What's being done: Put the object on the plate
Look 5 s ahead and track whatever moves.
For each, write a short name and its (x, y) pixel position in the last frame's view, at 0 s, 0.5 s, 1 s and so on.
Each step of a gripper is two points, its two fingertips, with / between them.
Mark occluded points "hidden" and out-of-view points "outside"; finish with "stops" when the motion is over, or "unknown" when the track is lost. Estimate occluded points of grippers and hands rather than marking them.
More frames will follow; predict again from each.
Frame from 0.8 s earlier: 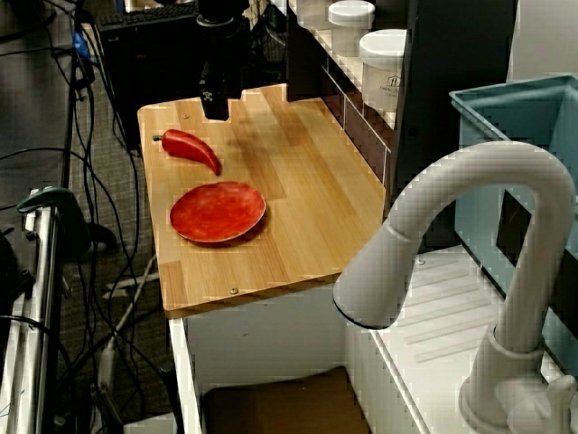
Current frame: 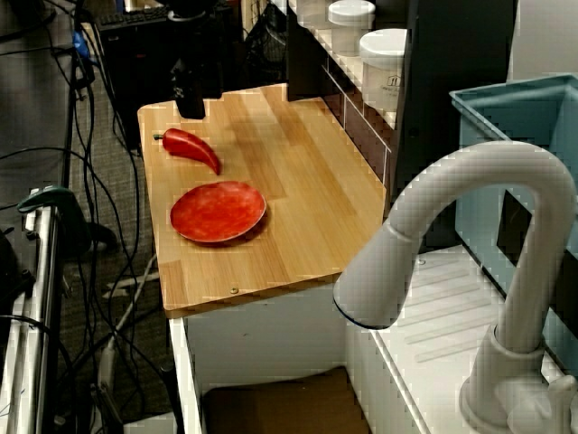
red chili pepper: (190, 148) (190, 148) (190, 148) (190, 148) (188, 151) (182, 132) (178, 103) (197, 151) (212, 185) (209, 207) (209, 207)
black robot gripper: (193, 118)/(212, 97) (181, 126)/(200, 105) (171, 147)/(191, 126) (177, 158)/(198, 134) (182, 165)/(197, 142) (178, 146)/(193, 125) (172, 118)/(190, 98) (192, 168)/(212, 146) (206, 203)/(227, 180) (195, 213)/(222, 185) (200, 176)/(224, 149)

